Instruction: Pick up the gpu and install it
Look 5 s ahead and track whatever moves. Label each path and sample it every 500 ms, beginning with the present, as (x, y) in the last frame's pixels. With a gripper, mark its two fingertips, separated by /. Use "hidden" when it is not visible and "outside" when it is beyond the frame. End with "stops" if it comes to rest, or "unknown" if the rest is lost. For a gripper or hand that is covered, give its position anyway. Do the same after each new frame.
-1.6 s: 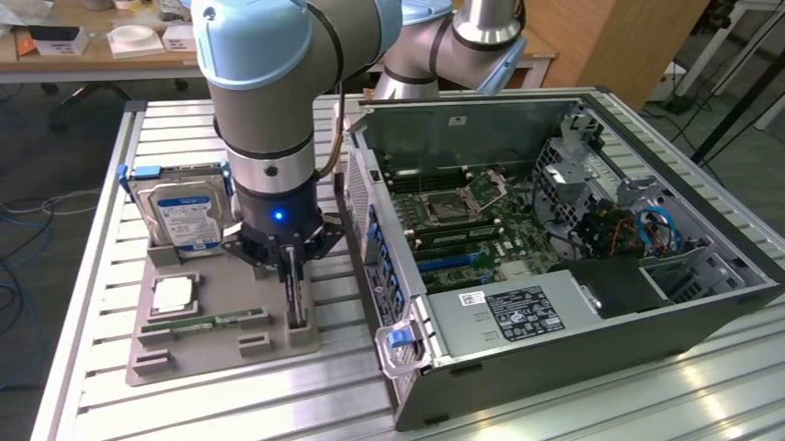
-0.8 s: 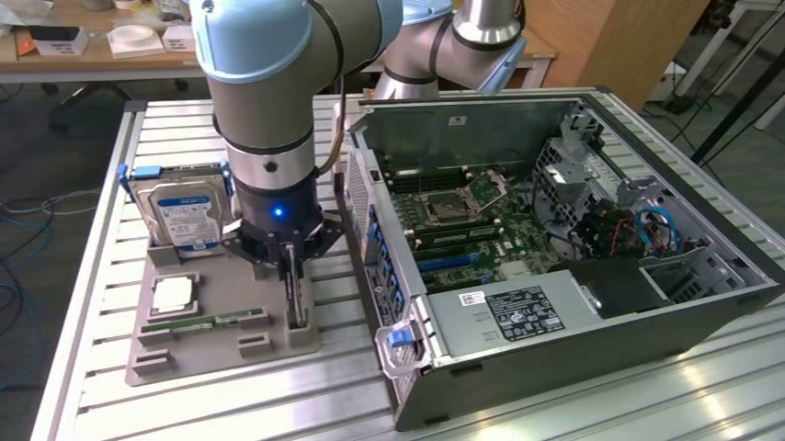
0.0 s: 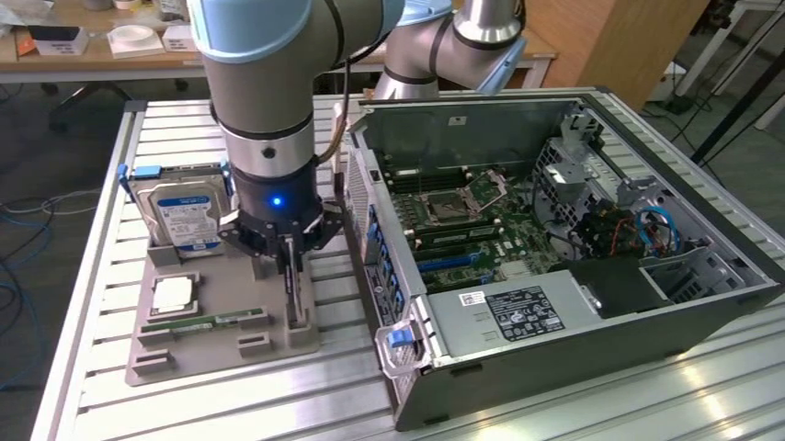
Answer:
black graphics card: (292, 276) (292, 270) (291, 265) (290, 262) (290, 260) (290, 260) (289, 259) (288, 259) (288, 252) (287, 243) (286, 235)
gripper: (298, 268)/(284, 269) (297, 263)/(283, 264) (297, 257)/(282, 258) (296, 251)/(281, 253) (296, 251)/(281, 253) (296, 251)/(281, 253) (296, 251)/(281, 252) (295, 251)/(280, 252) (294, 247)/(279, 249) (293, 240)/(278, 241) (292, 227)/(277, 228)

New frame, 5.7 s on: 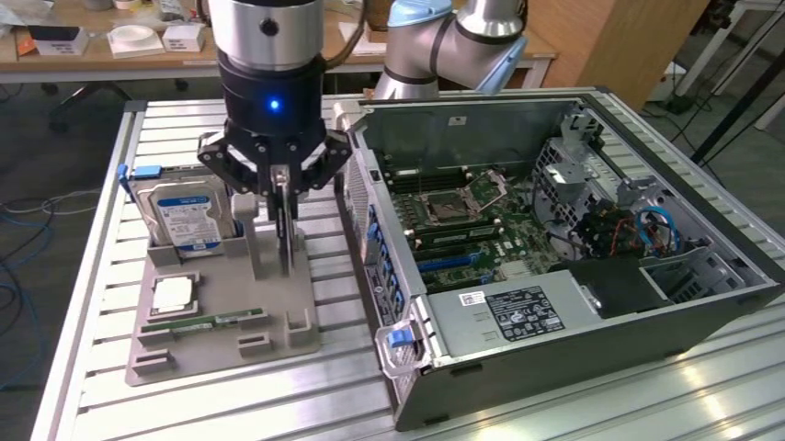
black graphics card: (285, 223) (283, 215) (282, 207) (281, 198) (280, 189) (279, 181) (278, 174) (277, 167) stops
gripper: (291, 215)/(275, 216) (290, 208)/(274, 209) (289, 200)/(273, 201) (289, 192)/(271, 193) (288, 183)/(270, 184) (287, 174)/(269, 175) (286, 166)/(268, 166) (286, 161)/(267, 162) stops

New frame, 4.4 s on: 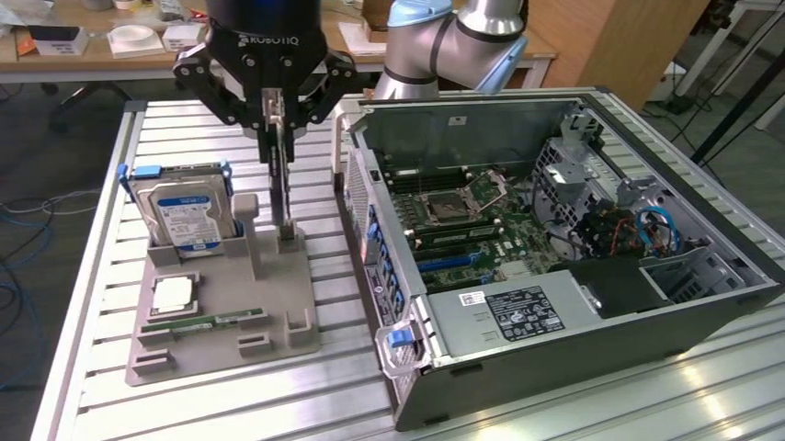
black graphics card: (277, 164) (280, 164) (284, 164) (291, 164) (298, 163) (304, 162) (310, 161) (316, 161) (324, 160) (334, 159) (346, 158)
gripper: (286, 159)/(267, 159) (288, 159)/(269, 159) (291, 158)/(273, 159) (297, 158)/(279, 158) (305, 157)/(287, 157) (309, 157)/(290, 157) (310, 157)/(292, 157) (320, 156)/(302, 156) (329, 155)/(311, 155) (338, 154)/(320, 154) (349, 153)/(331, 154)

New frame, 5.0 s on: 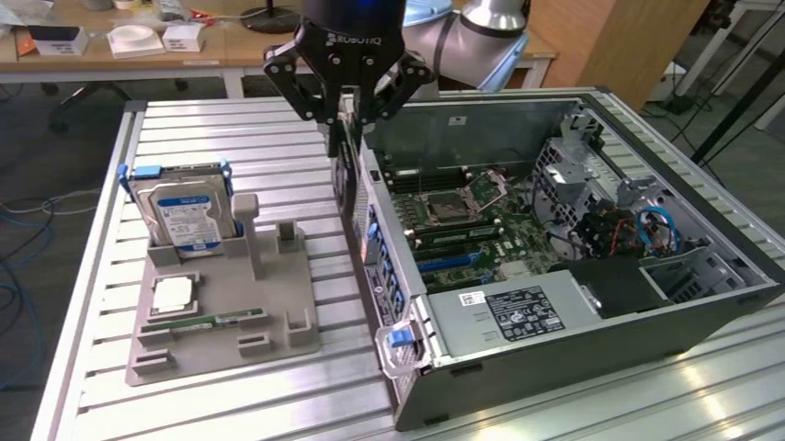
black graphics card: (346, 158) (359, 157) (371, 156) (383, 154) (394, 153) (405, 153) (416, 152) (425, 151) (434, 150) (443, 149) (452, 149)
gripper: (349, 153)/(331, 154) (360, 152)/(343, 153) (373, 151)/(357, 151) (384, 150)/(367, 151) (394, 149)/(378, 150) (404, 148)/(388, 149) (413, 148)/(398, 148) (423, 147)/(407, 147) (432, 146)/(417, 146) (442, 145)/(427, 145) (451, 144)/(436, 145)

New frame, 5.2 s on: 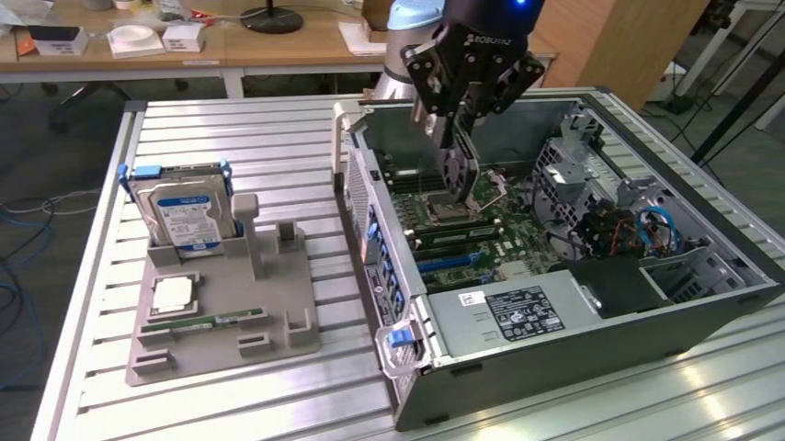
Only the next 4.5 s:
black graphics card: (456, 148) (465, 148) (473, 147) (481, 146) (489, 145) (497, 144) (504, 143) (512, 143) (520, 142) (529, 141)
gripper: (455, 144)/(440, 144) (464, 143)/(450, 143) (473, 142)/(459, 143) (481, 142)/(467, 142) (490, 141)/(476, 141) (498, 140)/(484, 140) (506, 140)/(492, 140) (514, 139)/(501, 139) (523, 138)/(509, 138) (530, 138)/(517, 138)

